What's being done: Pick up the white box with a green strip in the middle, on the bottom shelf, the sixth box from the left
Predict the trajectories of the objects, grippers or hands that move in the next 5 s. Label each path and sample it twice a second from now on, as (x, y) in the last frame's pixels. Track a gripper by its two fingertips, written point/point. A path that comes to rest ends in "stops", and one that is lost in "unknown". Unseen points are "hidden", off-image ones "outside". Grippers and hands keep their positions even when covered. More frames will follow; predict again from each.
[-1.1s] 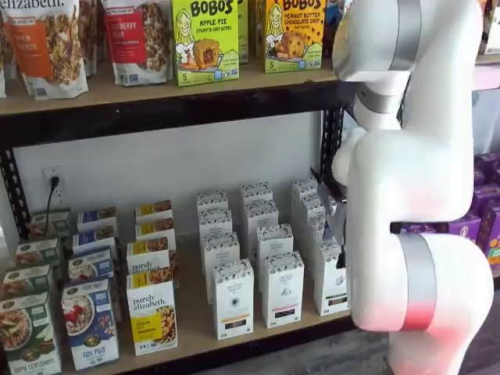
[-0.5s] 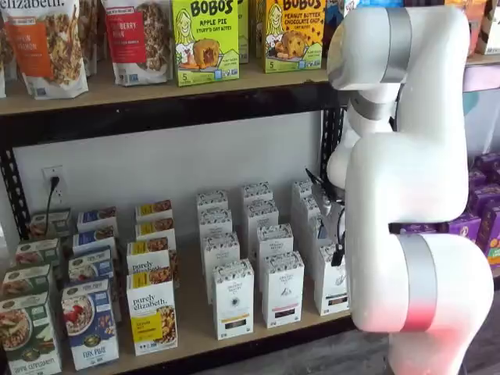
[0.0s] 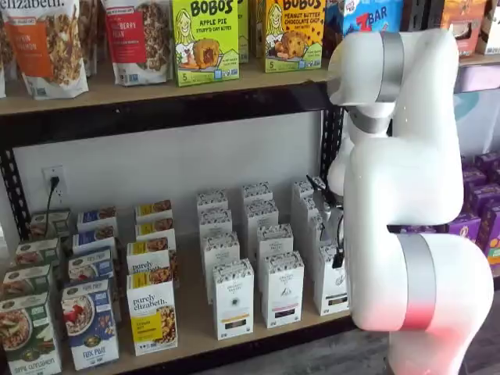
white box with green strip: (334, 280) (334, 280) (334, 280) (334, 280) (334, 280) (334, 280) (335, 281) (336, 285) (337, 288) (338, 292) (339, 294)
gripper: (336, 265)/(324, 242) (334, 267)/(322, 245) (334, 268)/(322, 247) (336, 272)/(324, 251) (334, 272)/(324, 254) (336, 271)/(326, 253) (336, 270)/(328, 255) (339, 273)/(331, 259) (343, 277)/(335, 262) (345, 281)/(336, 265) (343, 278)/(333, 260)

